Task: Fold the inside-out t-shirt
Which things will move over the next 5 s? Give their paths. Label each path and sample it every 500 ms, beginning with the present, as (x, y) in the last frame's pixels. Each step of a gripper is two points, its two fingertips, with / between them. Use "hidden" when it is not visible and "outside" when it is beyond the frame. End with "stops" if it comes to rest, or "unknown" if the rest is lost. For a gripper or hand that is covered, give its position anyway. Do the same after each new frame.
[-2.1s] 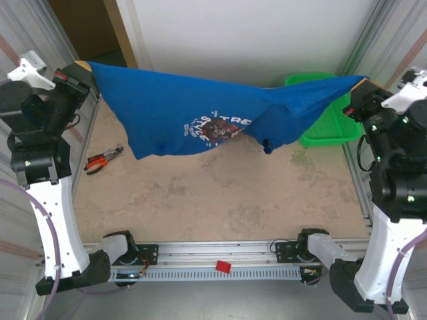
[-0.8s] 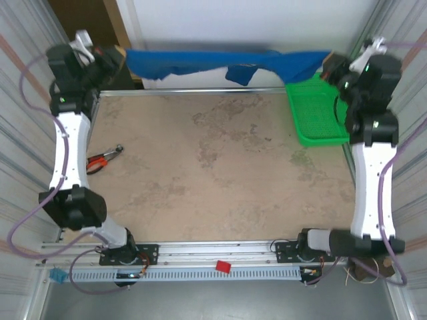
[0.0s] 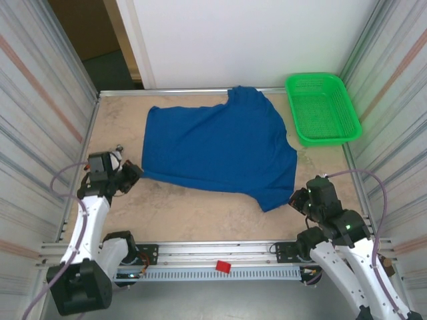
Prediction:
blue t-shirt: (225, 146) (224, 144) (222, 142) (222, 140) (222, 139) (222, 137) (222, 137) (222, 138) (221, 146) (221, 155) (222, 155)
robot's left gripper: (142, 171)/(142, 171) (141, 185)/(141, 185) (139, 161)/(139, 161) (141, 147)/(141, 147) (142, 141)/(147, 137) (139, 164)/(147, 156) (144, 173)/(152, 166) (147, 169)/(147, 169) (141, 191)/(144, 188) (135, 179)/(144, 172) (139, 176)/(148, 169)
robot's right gripper: (295, 196)/(295, 196) (298, 198)/(298, 198) (293, 171)/(293, 171) (288, 154)/(288, 154) (280, 132)/(288, 137) (285, 155)/(297, 162) (275, 169)/(285, 175) (282, 171)/(282, 171) (286, 187)/(292, 192) (268, 178)/(278, 181) (259, 183)/(268, 183)

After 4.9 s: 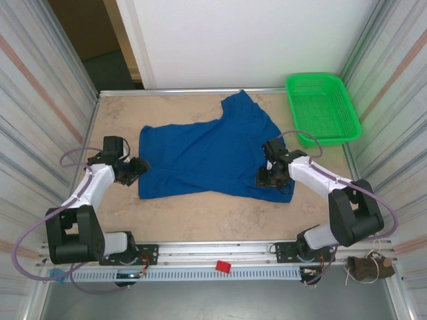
robot's left gripper: (138, 176)/(148, 169) (140, 174)/(149, 167) (140, 174)/(149, 166) (140, 174)/(149, 166) (142, 174)/(151, 167) (142, 174)/(151, 166) (142, 173)/(151, 166) (142, 173)/(151, 166) (141, 174)/(150, 166) (139, 170)/(149, 163) (146, 170)/(148, 169)
robot's right gripper: (260, 183)/(269, 184) (261, 171)/(261, 171) (251, 151)/(251, 151) (254, 149)/(262, 149) (271, 154)/(280, 157) (272, 157)/(272, 157) (279, 141)/(279, 141) (286, 129)/(286, 129) (280, 130)/(289, 134) (281, 158)/(294, 164) (280, 179)/(287, 182)

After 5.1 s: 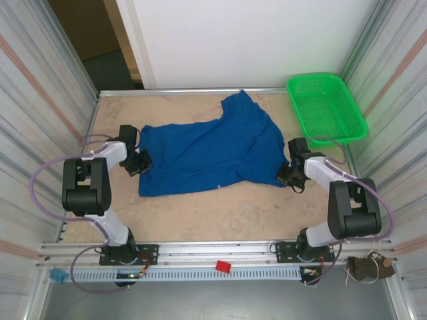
blue t-shirt: (219, 150) (219, 149) (220, 149) (220, 151) (220, 159) (219, 169) stops
robot's left gripper: (147, 168)/(147, 168) (141, 152)/(142, 152) (134, 176)/(145, 168) (146, 183)/(147, 182) (139, 199)/(139, 199) (126, 188)/(135, 176) (137, 141)/(147, 136) (146, 140)/(146, 140) (148, 143)/(148, 143) (148, 141)/(148, 141) (141, 128)/(141, 128)
robot's right gripper: (283, 181)/(283, 181) (291, 183)/(291, 183) (291, 185)/(291, 185) (291, 185)/(291, 185) (291, 191)/(291, 191) (292, 163)/(303, 169) (253, 103)/(264, 106) (245, 107)/(259, 109) (241, 103)/(250, 106) (242, 105)/(242, 105) (251, 87)/(251, 87)

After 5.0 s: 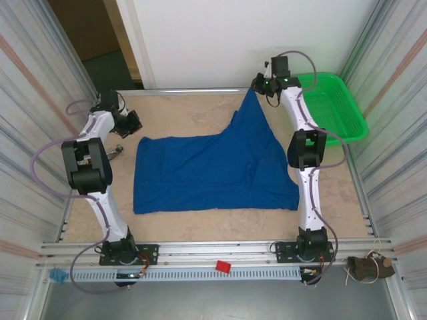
blue t-shirt: (220, 166) (223, 155) (223, 158) (223, 158) (223, 159) (223, 164) (223, 171) stops
robot's left gripper: (141, 128)/(141, 128) (142, 130)/(150, 125) (141, 133)/(150, 129) (149, 133)/(149, 133) (147, 125)/(147, 125) (145, 147)/(145, 146) (134, 151)/(134, 151) (137, 179)/(143, 173) (142, 166)/(150, 158) (145, 165)/(153, 158) (145, 165)/(154, 158)
robot's right gripper: (252, 86)/(252, 86) (253, 81)/(253, 81) (252, 88)/(252, 88) (254, 87)/(254, 87) (258, 89)/(258, 89) (274, 114)/(274, 114) (286, 133)/(286, 133) (285, 162)/(293, 167) (256, 148)/(267, 151) (260, 155)/(260, 155) (259, 164)/(259, 164)

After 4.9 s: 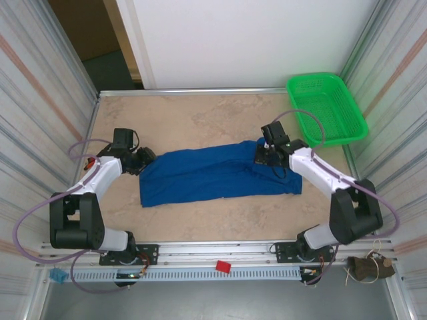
blue t-shirt: (223, 172) (223, 173) (223, 173) (223, 173) (223, 173) (222, 172) (221, 170) (221, 170) (221, 170) (224, 170) (233, 172)
robot's left gripper: (145, 165)/(153, 158) (145, 164)/(154, 157) (146, 160)/(154, 153) (146, 160)/(154, 153) (145, 159)/(153, 152) (144, 158)/(153, 152) (148, 153)/(148, 153) (138, 145)/(147, 140) (141, 150)/(150, 144) (148, 168)/(157, 162) (168, 175)/(178, 170)
robot's right gripper: (260, 157)/(260, 157) (248, 186)/(255, 187) (263, 169)/(272, 171) (243, 182)/(250, 182) (247, 179)/(247, 179) (245, 177)/(257, 178) (284, 160)/(300, 167) (278, 158)/(295, 168) (272, 160)/(283, 166) (281, 163)/(281, 163) (298, 154)/(298, 154)

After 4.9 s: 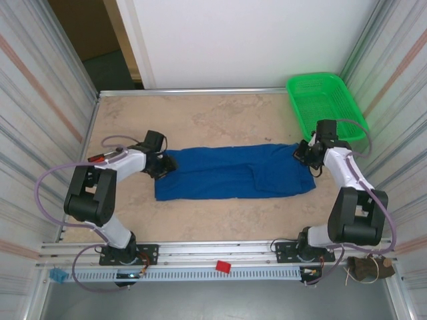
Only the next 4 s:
blue t-shirt: (235, 172) (225, 172) (212, 174) (197, 175) (186, 177) stops
robot's left gripper: (166, 174)/(175, 169) (162, 155)/(173, 148) (149, 146)/(158, 138) (142, 146)/(150, 138) (135, 146)/(142, 137) (145, 150)/(153, 141) (168, 152)/(178, 146) (168, 150)/(168, 150) (161, 148)/(161, 148)
robot's right gripper: (296, 157)/(296, 157) (275, 143)/(275, 143) (227, 149)/(227, 149) (187, 150)/(187, 150) (152, 164)/(169, 163) (187, 154)/(201, 152) (189, 165)/(200, 162) (178, 156)/(189, 153) (178, 164)/(179, 164)

